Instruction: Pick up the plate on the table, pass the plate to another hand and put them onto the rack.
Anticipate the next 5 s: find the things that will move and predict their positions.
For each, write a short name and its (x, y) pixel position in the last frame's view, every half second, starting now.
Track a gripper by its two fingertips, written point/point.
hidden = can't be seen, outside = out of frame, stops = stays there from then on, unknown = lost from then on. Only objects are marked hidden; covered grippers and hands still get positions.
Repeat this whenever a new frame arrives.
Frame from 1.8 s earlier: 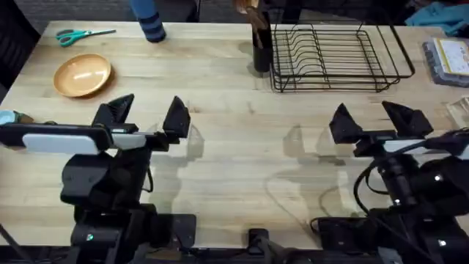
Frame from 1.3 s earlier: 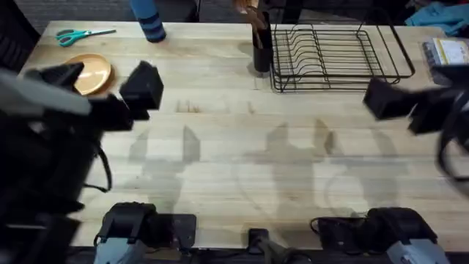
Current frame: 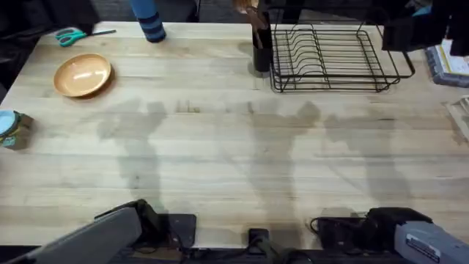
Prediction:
orange plate: (82, 75) (82, 75) (82, 75) (82, 75) (83, 74) (86, 74) (90, 61) (129, 41) (199, 39) (245, 49) (250, 49)
robot's left gripper: (31, 43)/(84, 25) outside/(29, 40) (18, 78)/(48, 54) (54, 103)/(78, 83) (62, 97)/(72, 88) (65, 90)/(66, 90) (42, 66)/(43, 66) (87, 24)/(87, 24) (171, 17)/(171, 17) (218, 25)/(218, 25) (220, 25)/(220, 25)
robot's right gripper: (388, 28)/(446, 15) (380, 32)/(434, 20) (373, 36)/(424, 25) (373, 36)/(424, 25) (373, 36)/(424, 25) (373, 36)/(424, 25) (378, 14)/(432, 2) (359, 18)/(410, 3) (319, 23)/(356, 22) (290, 42)/(317, 53) (289, 37)/(316, 48)

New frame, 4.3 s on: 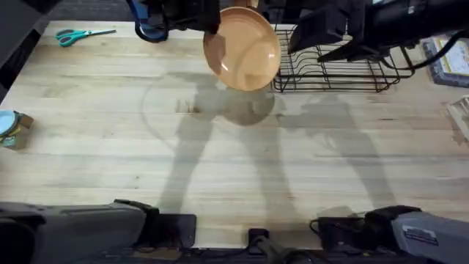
orange plate: (242, 49) (250, 48) (250, 49) (249, 50) (249, 54) (257, 55) (295, 37) hidden hidden (324, 1) (314, 6)
robot's left gripper: (213, 24)/(213, 24) (220, 25)/(220, 25) (220, 25)/(220, 25) (220, 27)/(220, 27) (213, 30)/(227, 26) (203, 33)/(242, 21) (188, 15)/outside (183, 0)/outside stops
robot's right gripper: (290, 42)/(318, 53) (290, 42)/(317, 53) (283, 35)/(309, 48) (273, 57)/(285, 61) (278, 58)/(278, 58) (281, 60)/(281, 60) (353, 20)/(353, 20) outside outside outside outside

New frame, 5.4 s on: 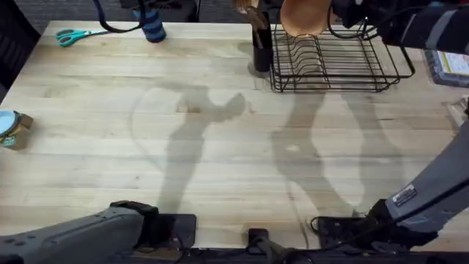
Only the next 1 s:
orange plate: (306, 10) (307, 15) (308, 22)
robot's right gripper: outside (331, 7)/(331, 7) (322, 17)/(336, 7)

